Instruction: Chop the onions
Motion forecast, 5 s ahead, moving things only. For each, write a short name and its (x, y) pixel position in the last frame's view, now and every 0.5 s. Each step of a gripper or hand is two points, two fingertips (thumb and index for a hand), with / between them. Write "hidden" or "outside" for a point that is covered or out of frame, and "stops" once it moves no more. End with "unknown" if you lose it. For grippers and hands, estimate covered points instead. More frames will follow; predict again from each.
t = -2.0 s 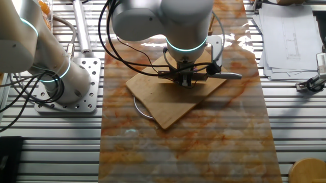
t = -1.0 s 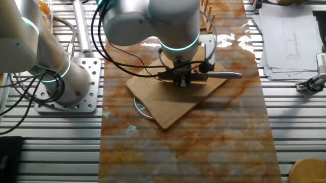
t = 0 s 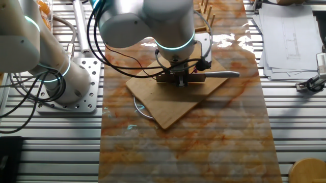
cleaver with silver handle: (196, 77) (195, 77) (200, 74) (205, 70) (207, 58) (206, 47) (203, 39) (199, 32) (200, 25) (202, 18) (203, 11)
gripper: (184, 84)/(184, 84) (183, 84)/(183, 85) (188, 84)/(188, 84) (192, 77)/(192, 77) (195, 67)/(196, 67) (195, 55)/(195, 56) (193, 54)/(193, 54) (187, 42)/(187, 42) (180, 40)/(181, 40) (185, 34)/(185, 34) (194, 18)/(194, 18)

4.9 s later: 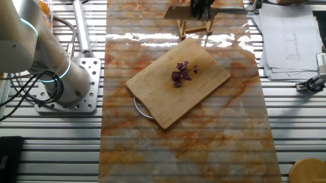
cleaver with silver handle: (203, 13) (206, 6) (207, 5) (203, 11) (199, 16) (202, 13) (206, 6) (205, 4) (206, 5) (206, 8) (206, 13)
human hand: outside outside outside outside (169, 9)/(163, 17) (173, 33)/(170, 41) (169, 30)/(165, 37) outside outside outside outside
gripper: (193, 21)/(193, 21) (197, 12)/(197, 12) (195, 14)/(195, 14) (191, 24)/(191, 25) (188, 32)/(188, 32) (192, 25)/(192, 25) (195, 17)/(195, 18) (194, 16)/(194, 17) (195, 18)/(195, 18) (196, 21)/(196, 21) (197, 25)/(197, 26)

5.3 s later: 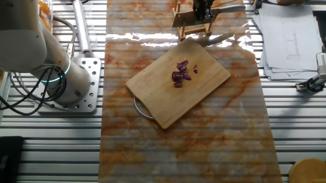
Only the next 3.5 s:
gripper: (196, 28)/(196, 28) (195, 30)/(195, 31) (195, 32)/(195, 32) (195, 31)/(195, 33) (192, 25)/(197, 34) (191, 19)/(197, 31) (188, 19)/(193, 32) (177, 35)/(178, 41)

